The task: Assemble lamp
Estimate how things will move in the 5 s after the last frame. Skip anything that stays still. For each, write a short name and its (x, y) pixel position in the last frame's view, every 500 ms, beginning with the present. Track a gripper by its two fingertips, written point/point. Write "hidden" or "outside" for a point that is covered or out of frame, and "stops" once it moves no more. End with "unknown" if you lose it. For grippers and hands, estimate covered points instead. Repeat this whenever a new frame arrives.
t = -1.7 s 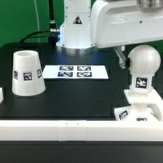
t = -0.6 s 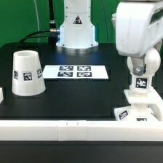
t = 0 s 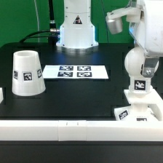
white lamp bulb: (141, 71) (142, 72) (141, 72) (140, 71) (141, 72) (144, 72) (143, 72) (142, 72) (143, 72) (145, 72) (144, 72)
gripper: (148, 74)/(140, 63) (149, 77)/(133, 65) (144, 76)/(132, 66) (136, 75)/(138, 66) (129, 75)/(146, 66) (129, 74)/(154, 69) (126, 72)/(156, 70) (125, 69)/(158, 72) (131, 67)/(160, 75) (139, 66)/(160, 77) (134, 66)/(161, 77)

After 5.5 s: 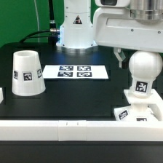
white lamp bulb: (144, 72) (144, 72) (144, 72) (144, 72) (144, 72) (144, 72) (144, 72) (144, 72) (141, 72) (138, 72) (139, 72)
white lamp base: (139, 112) (139, 112) (139, 112) (139, 112) (139, 112) (139, 112) (139, 112) (139, 112) (136, 111) (133, 111) (133, 111)
gripper: (129, 68)/outside (128, 68)/outside (129, 72)/outside (134, 74)/(157, 63) (138, 77)/(148, 63) (142, 78)/(137, 63) (150, 79)/(132, 64) (157, 78)/(132, 64) (153, 77)/(133, 65) (140, 77)/(135, 65) (135, 77)/(142, 66)

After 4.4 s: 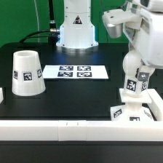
white lamp bulb: (138, 72) (139, 72) (140, 72) (141, 72) (144, 72) (145, 72) (145, 72) (145, 72) (144, 72) (143, 72) (142, 73)
white lamp base: (133, 111) (133, 111) (133, 112) (134, 111) (137, 110) (139, 110) (139, 111) (139, 111) (138, 111) (138, 111) (137, 112)
gripper: (142, 77)/(133, 65) (135, 77)/(141, 66) (131, 75)/(146, 67) (129, 73)/(151, 68) (130, 72)/(160, 70) (131, 69)/outside (133, 69)/(162, 74) (138, 68)/(159, 75) (146, 67)/(158, 76) (145, 67)/(161, 77) (137, 67)/outside

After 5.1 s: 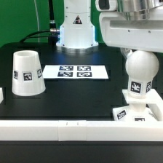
white lamp bulb: (142, 73) (142, 73) (142, 73) (142, 73) (142, 73) (142, 73) (142, 73) (142, 73) (141, 73) (139, 72) (137, 72)
white lamp base: (137, 112) (137, 112) (137, 112) (137, 112) (137, 112) (137, 112) (137, 112) (137, 112) (137, 111) (135, 111) (133, 111)
gripper: (136, 68)/outside (126, 69)/(162, 70) (127, 71)/outside (131, 73)/(158, 65) (134, 76)/(148, 65) (145, 76)/(142, 64) (152, 76)/(136, 64) (153, 77)/(129, 65) (149, 77)/(128, 67) (141, 77)/(129, 66) (134, 77)/(134, 65)

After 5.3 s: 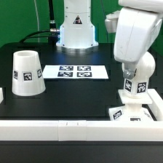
white lamp bulb: (138, 73) (139, 72) (140, 70) (138, 69) (133, 69) (129, 69) stops
white lamp base: (133, 112) (133, 110) (132, 107) (129, 107) (127, 108) (125, 108) stops
gripper: (131, 76)/(138, 66) (125, 73)/(146, 66) (125, 69)/(153, 66) (123, 66)/(155, 67) (117, 62)/(153, 62) (84, 56)/(117, 55) (84, 57)/(117, 56) (52, 56)/(82, 51) (43, 56)/(73, 52) (27, 45)/(56, 40) (27, 49)/(55, 44)

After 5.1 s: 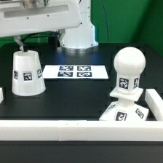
white lamp shade: (28, 74) (28, 74) (29, 74) (31, 73) (45, 65) (65, 54) (82, 45) (84, 41) (98, 22) (125, 22) (136, 48)
gripper: (27, 51)/(55, 47) (30, 57)/(57, 53) (33, 58)/(54, 55) (40, 60)/(43, 60) (45, 59)/(47, 59) (76, 44)/(78, 43) (94, 29)/(97, 28) (94, 30)/(96, 29) (111, 3)/(113, 3) outside (156, 28)/(158, 28)

